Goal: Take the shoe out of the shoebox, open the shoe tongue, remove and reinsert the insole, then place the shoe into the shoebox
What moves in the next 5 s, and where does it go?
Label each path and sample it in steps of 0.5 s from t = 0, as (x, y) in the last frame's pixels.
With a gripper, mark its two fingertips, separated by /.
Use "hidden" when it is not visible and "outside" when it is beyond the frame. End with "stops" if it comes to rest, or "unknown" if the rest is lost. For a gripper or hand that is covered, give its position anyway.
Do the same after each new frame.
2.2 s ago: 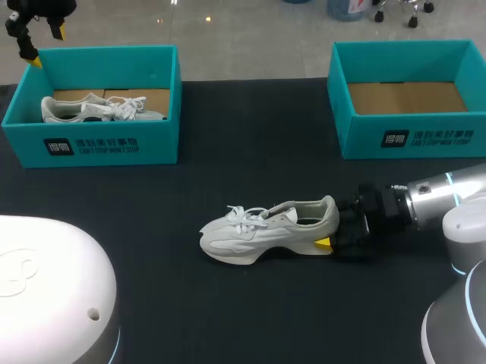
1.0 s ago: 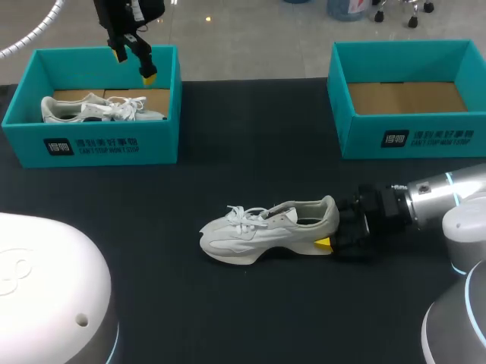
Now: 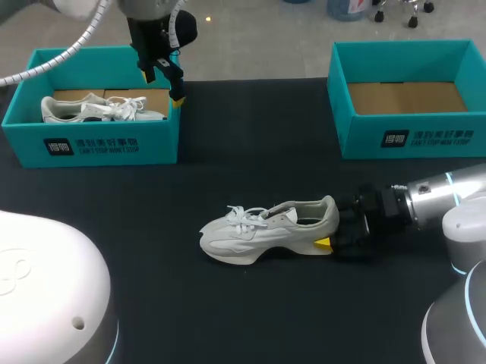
left gripper: (175, 108)/(147, 83) (194, 112)/(151, 99) (226, 147)/(179, 136) (253, 164)/(208, 155) (271, 180)/(225, 171) (285, 196)/(240, 186) (300, 212)/(254, 201) (298, 218)/(252, 208) (287, 222)/(248, 213) (265, 220)/(242, 216) (243, 219)/(236, 218)

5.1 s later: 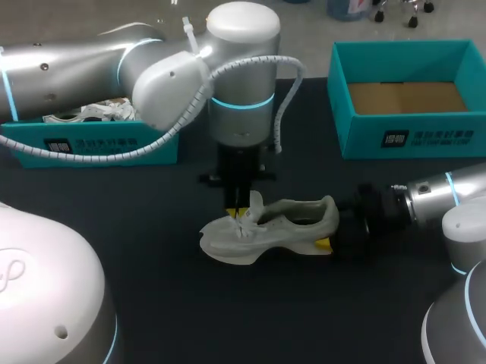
left gripper: (238, 218)/(235, 218) (229, 229)/(226, 229) (220, 239)/(216, 239) (247, 223)/(214, 225) (256, 213)/(214, 201) (258, 211)/(229, 186) (275, 197)/(265, 179) (292, 208)/(287, 188) (299, 217)/(297, 197) (302, 225)/(300, 205) (301, 232)/(299, 212)

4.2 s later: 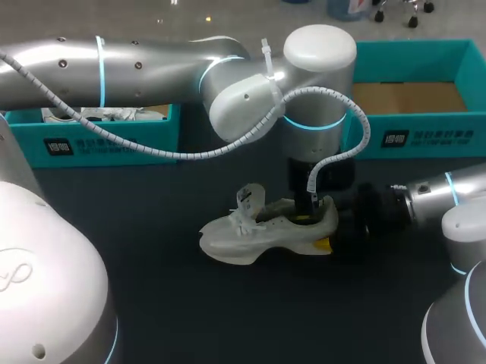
blue insole: (272, 236) hidden hidden hidden hidden hidden (272, 231) (272, 225) (273, 219) (277, 219) (280, 220)
left gripper: (302, 221)/(301, 200) (301, 228)/(300, 208) (301, 235)/(299, 215) (300, 237)/(299, 221) (299, 237)/(298, 223) (296, 234)/(295, 220) (293, 231)/(292, 218) (288, 219)/(288, 210) (288, 209)/(291, 202) (295, 216)/(296, 201) (301, 222)/(301, 200)

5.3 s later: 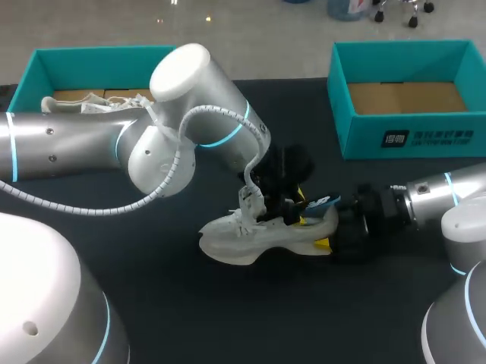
blue insole: (282, 220) (283, 220) (283, 220) (284, 218) (286, 217) (295, 203) (304, 189) (313, 175) (321, 164) (329, 153) (331, 141)
left gripper: (305, 226)/(305, 199) (311, 227)/(309, 203) (312, 227)/(311, 201) (311, 219)/(311, 204) (311, 212)/(311, 206) (318, 197)/(317, 190) (325, 182)/(323, 173) (332, 167)/(330, 157) (336, 150)/(334, 141) (341, 133)/(339, 126) (341, 117)/(340, 112)

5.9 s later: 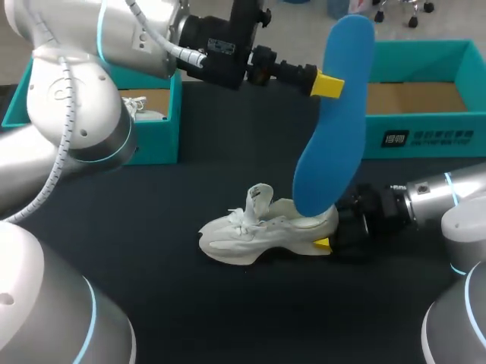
blue insole: (335, 119) (324, 125) (312, 130) (299, 128) (303, 134) stops
left gripper: (342, 89)/(340, 86) (326, 91)/(324, 88) (309, 91)/(307, 89) (294, 89)/(293, 88) (299, 95)/(298, 93) stops
right gripper: (314, 243)/(315, 217) (314, 243)/(315, 217) (314, 243)/(315, 217) (314, 243)/(315, 217) (314, 243)/(315, 217) (314, 242)/(315, 216) (317, 239)/(316, 210) (320, 236)/(317, 204) (321, 232)/(316, 199) (322, 226)/(315, 194) (320, 223)/(311, 192)

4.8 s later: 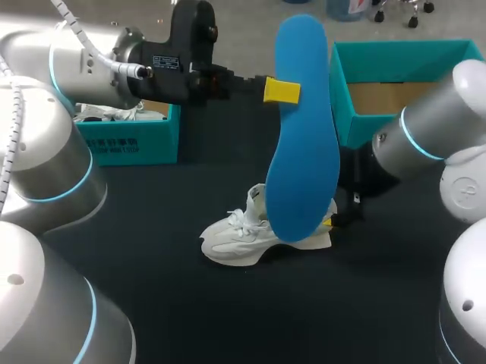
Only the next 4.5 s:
right gripper: (322, 223)/(314, 191) (318, 224)/(308, 193) (315, 227)/(304, 196) (317, 224)/(305, 195) (318, 221)/(307, 193) (316, 221)/(305, 192) (305, 208)/(297, 180) (295, 216)/(289, 187) (292, 221)/(288, 196) (292, 225)/(289, 205)

